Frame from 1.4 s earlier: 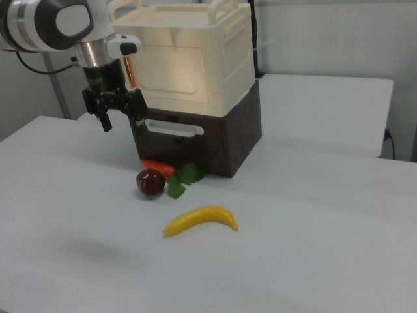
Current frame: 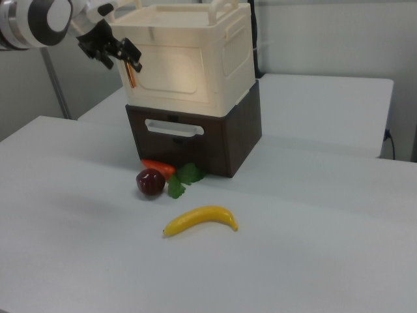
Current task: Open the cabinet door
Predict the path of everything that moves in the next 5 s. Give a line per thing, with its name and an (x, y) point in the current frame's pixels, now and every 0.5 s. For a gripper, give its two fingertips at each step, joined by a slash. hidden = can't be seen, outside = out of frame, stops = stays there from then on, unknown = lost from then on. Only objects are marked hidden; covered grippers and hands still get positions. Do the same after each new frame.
cream cabinet door with copper handle: (166, 74) (166, 74) (166, 74) (166, 74) (165, 74) (164, 76) (162, 78) (160, 80) (159, 81) (158, 82) (158, 84)
gripper: (139, 70)/(113, 67) (135, 59)/(109, 58) (136, 67)/(117, 67) (132, 68)/(124, 68) (130, 68)/(126, 68) (123, 73)/(120, 73) (124, 84)/(115, 84) (118, 85)/(97, 82) (110, 54)/(87, 51) (114, 35)/(88, 33) (121, 56)/(97, 53)

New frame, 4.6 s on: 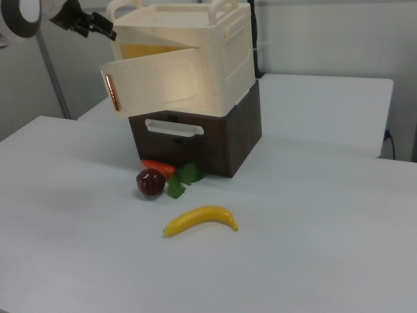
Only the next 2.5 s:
cream cabinet door with copper handle: (158, 82) (158, 84) (159, 87) (163, 91) (174, 96) (190, 98)
gripper: (115, 38)/(89, 35) (122, 57)/(97, 55) (125, 81)/(101, 79) (128, 109)/(103, 109) (132, 131)/(105, 128) (134, 141)/(107, 137)

